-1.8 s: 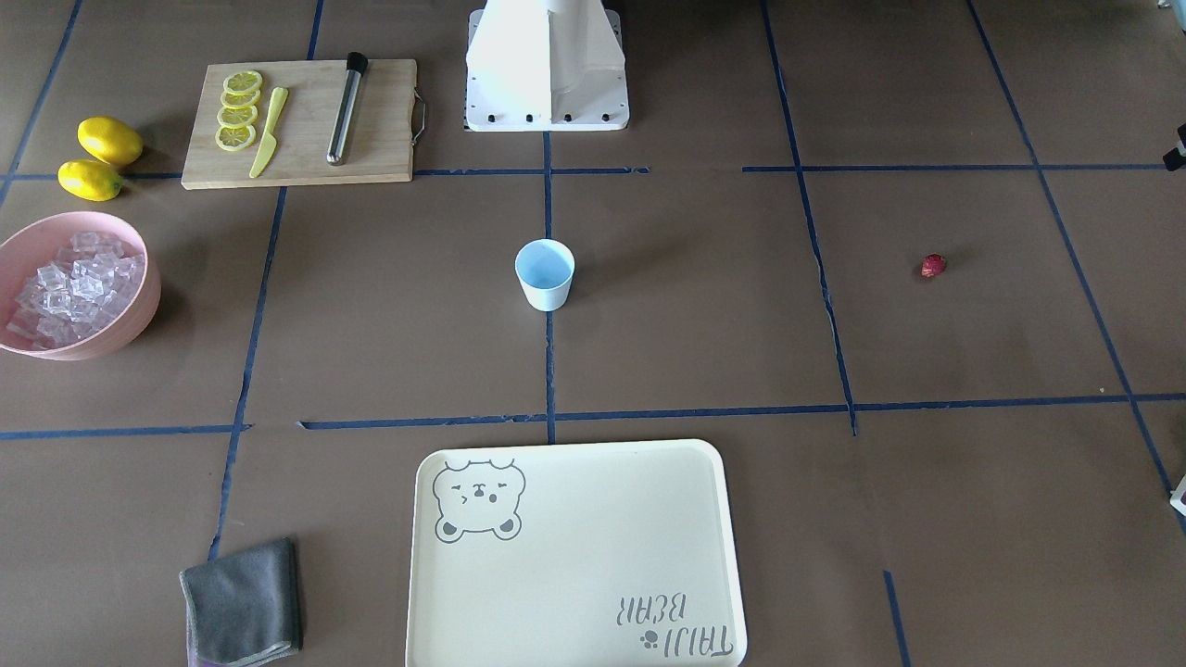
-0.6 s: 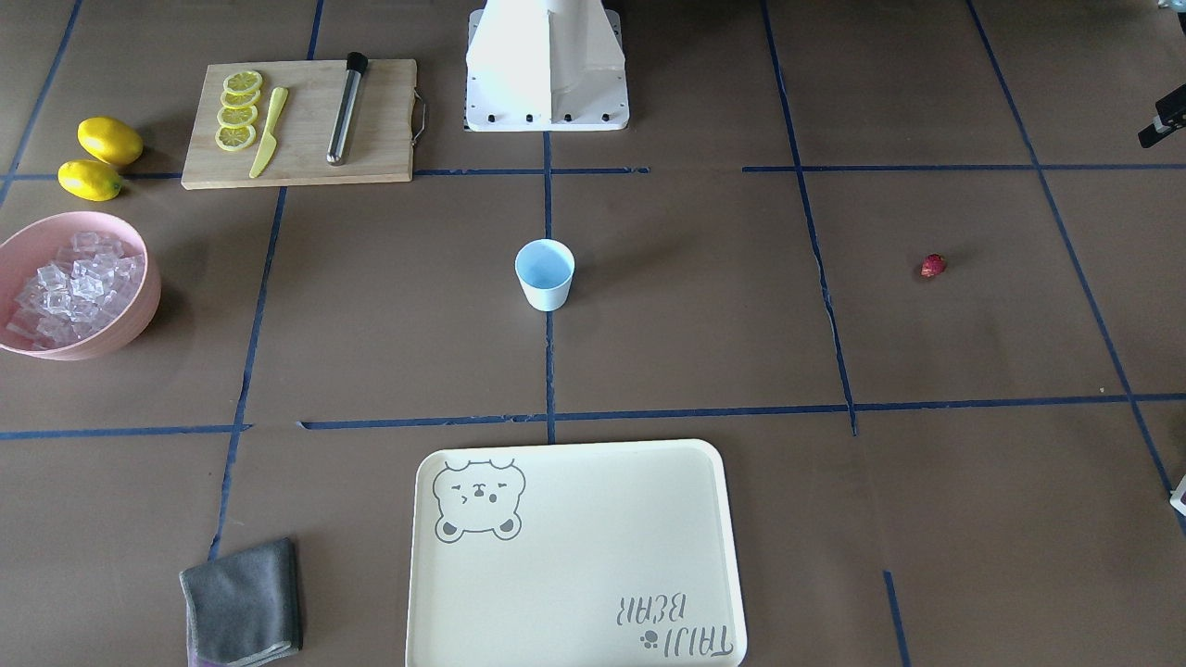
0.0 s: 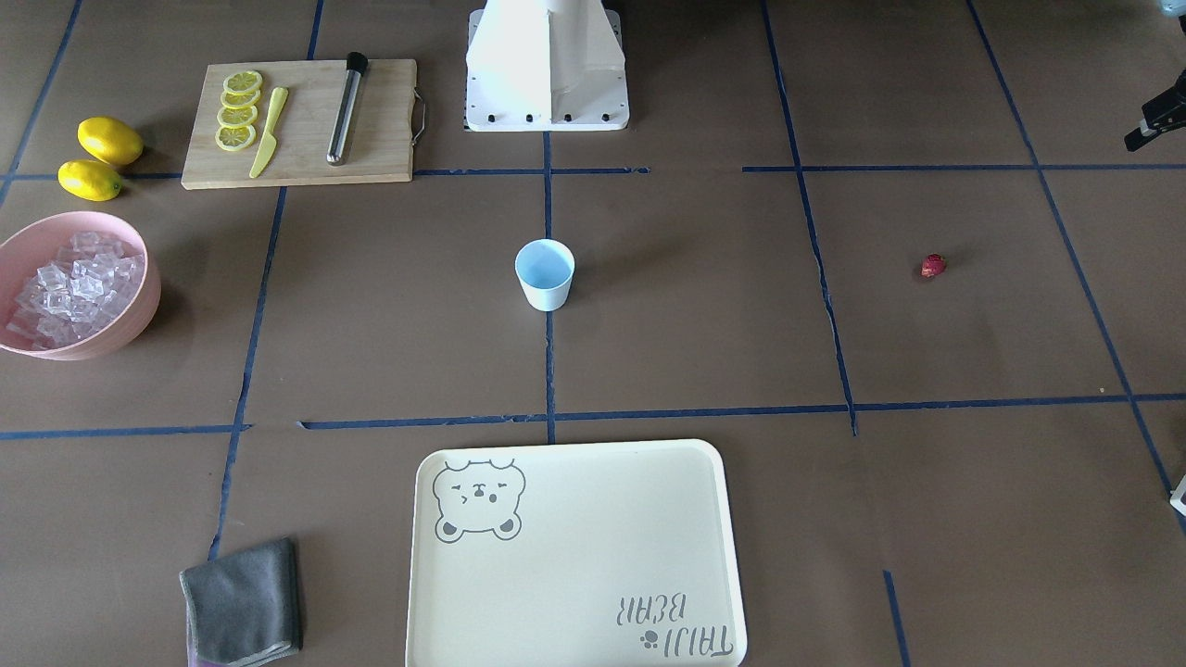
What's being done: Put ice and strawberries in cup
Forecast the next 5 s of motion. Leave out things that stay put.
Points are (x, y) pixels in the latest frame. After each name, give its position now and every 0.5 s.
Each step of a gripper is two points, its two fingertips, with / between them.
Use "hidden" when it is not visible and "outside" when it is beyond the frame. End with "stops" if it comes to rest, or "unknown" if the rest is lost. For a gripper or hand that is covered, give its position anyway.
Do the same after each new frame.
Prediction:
clear ice cube: (52, 278) (52, 278) (52, 278) (52, 278) (52, 278) (52, 278) (52, 278) (47, 270) (37, 249) (44, 235) (184, 235)
robot's right gripper: outside outside outside (62, 254)/outside (86, 255)/(22, 274) (86, 262)/(26, 280) (83, 266)/(31, 281) (69, 269)/(51, 274) (47, 240)/(29, 245) (81, 231)/(63, 237) (237, 237)/(222, 241)

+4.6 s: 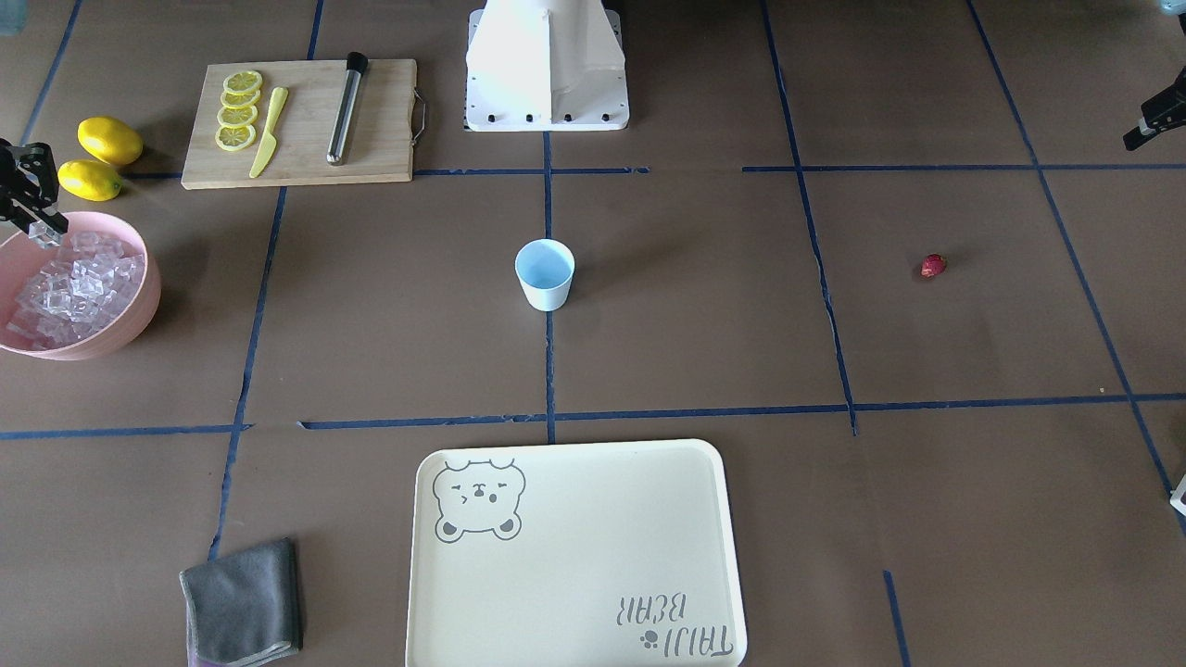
clear ice cube: (44, 233) (207, 235) (370, 237) (533, 239) hidden hidden hidden hidden hidden hidden hidden
robot's right gripper: (93, 232)/(76, 238) (267, 236)/(252, 240) (481, 232)/(466, 234) (556, 236)/(541, 237) (562, 245)/(535, 246) (516, 247)/(463, 249) (291, 268)/(235, 268) (138, 263)/(75, 263) (102, 267)/(41, 253) (102, 280)/(43, 261) (111, 291)/(54, 272)

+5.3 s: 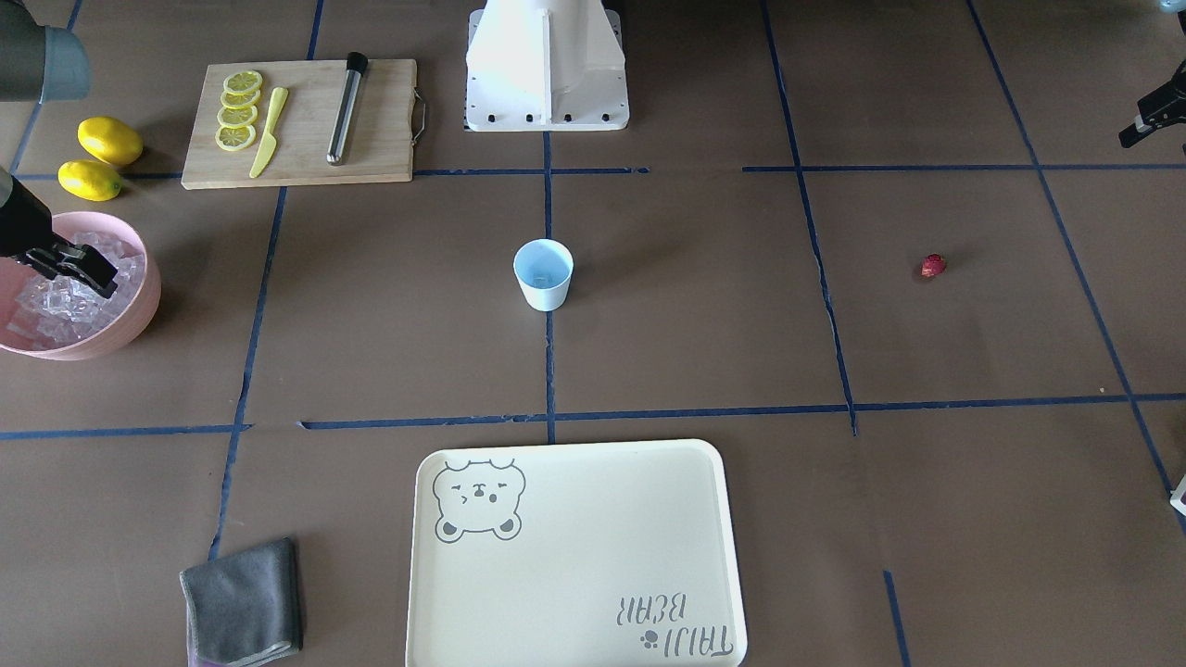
clear ice cube: (87, 287) (88, 279) (90, 270) (91, 262) (185, 242) (323, 229) (521, 240) hidden hidden hidden hidden
robot's left gripper: outside/(1128, 141) outside/(1127, 141) outside/(1127, 141) outside/(1127, 138) (1184, 144)/(1125, 133) outside/(1126, 133) outside/(1141, 136) stops
robot's right gripper: (111, 292)/(58, 274) (110, 292)/(64, 276) (101, 288)/(81, 282) (110, 265)/(89, 259) (199, 239)/(178, 237) (430, 214)/(408, 212) (536, 244)/(515, 240) (566, 263)/(545, 259) (570, 259)/(509, 248) (355, 274)/(289, 263) (160, 284)/(82, 285)

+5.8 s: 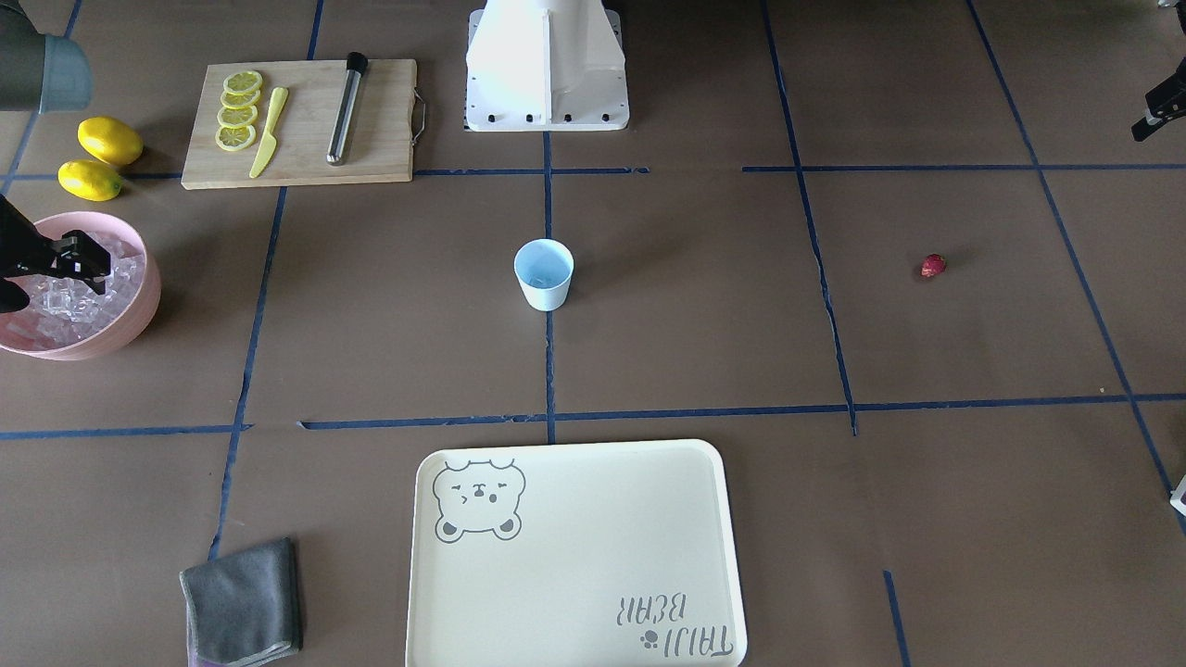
clear ice cube: (54, 302) (54, 302) (54, 302) (54, 302) (86, 275) (318, 237) (462, 228) (504, 254) (545, 279) hidden hidden
robot's left gripper: outside/(1141, 135) outside/(1140, 134) outside/(1140, 134) outside/(1140, 134) outside/(1140, 134) outside/(1140, 134) outside/(1140, 133) outside/(1140, 133) outside/(1140, 133) outside/(1124, 143) (1088, 192)/(1021, 191)
robot's right gripper: (100, 289)/(19, 300) (91, 295)/(23, 303) (84, 299)/(33, 304) (71, 300)/(52, 302) (128, 266)/(107, 268) (395, 219)/(377, 218) (531, 245)/(516, 244) (555, 257)/(539, 256) (551, 260)/(497, 254) (315, 253)/(247, 250) (93, 235)/(15, 244)

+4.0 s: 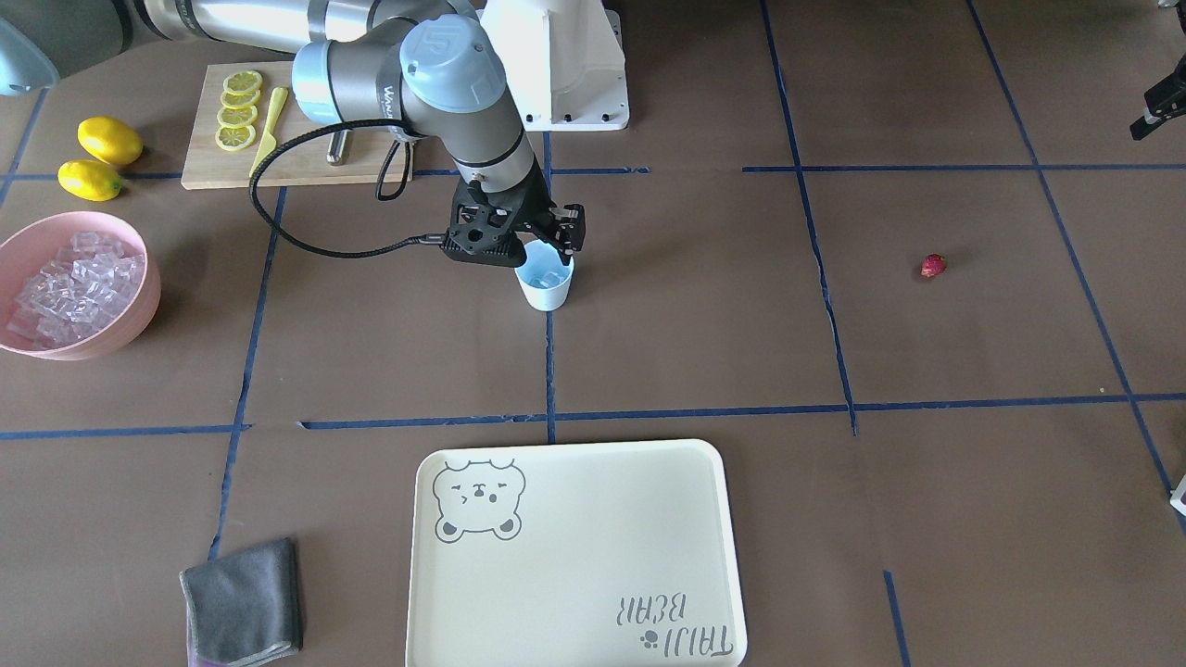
red strawberry: (932, 267) (932, 267) (932, 267) (932, 267) (932, 267) (932, 267) (911, 262) (882, 255) (819, 249) (648, 242) (560, 247)
robot's left gripper: outside/(1140, 133) outside/(1122, 144) (1083, 194)/(1016, 193) (1008, 252)/(943, 248) (991, 285)/(929, 277) (973, 276)/(917, 266) (966, 273)/(917, 264) (938, 266)/(919, 262) (829, 253)/(810, 249) (631, 238)/(611, 233) (563, 252)/(542, 248)
robot's right gripper: (547, 260)/(491, 254) (304, 253)/(237, 250) (89, 235)/(11, 244) (55, 235)/outside stops

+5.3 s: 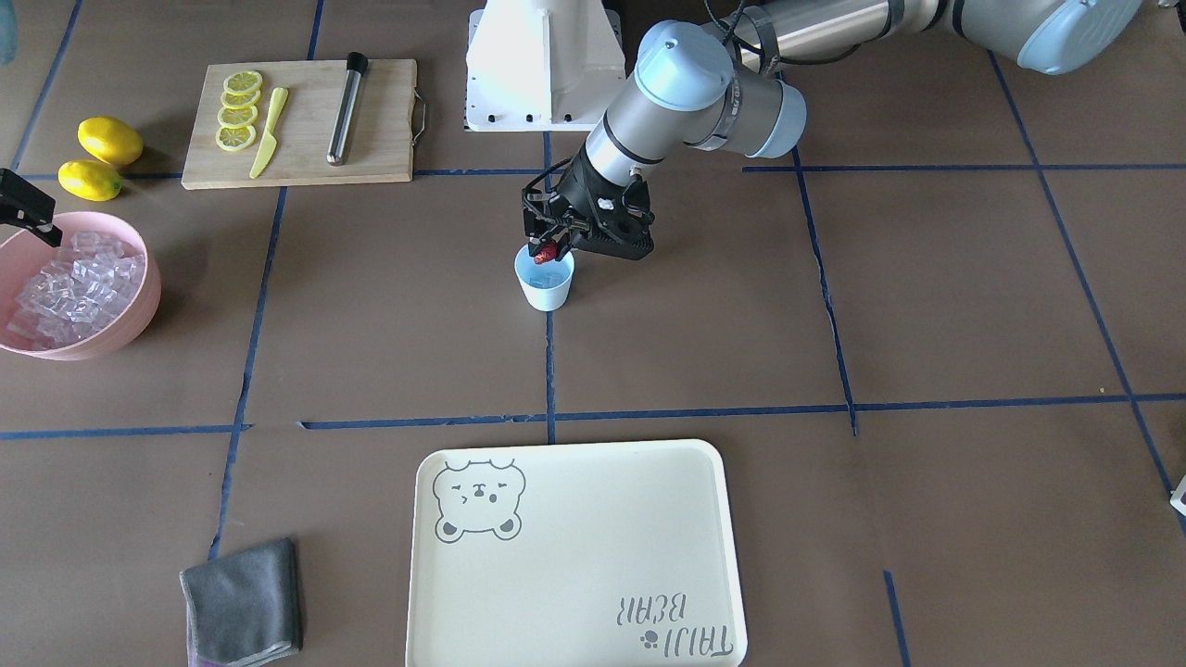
red strawberry: (545, 254) (539, 269) (536, 280) stops
robot's left gripper: (553, 256)/(532, 252) (560, 256)/(517, 247) (660, 258)/(598, 245) (890, 227)/(821, 209) (1154, 207)/(1073, 188) outside outside outside outside outside outside
robot's right gripper: (57, 240)/outside (56, 241)/outside outside outside outside outside outside outside outside outside outside

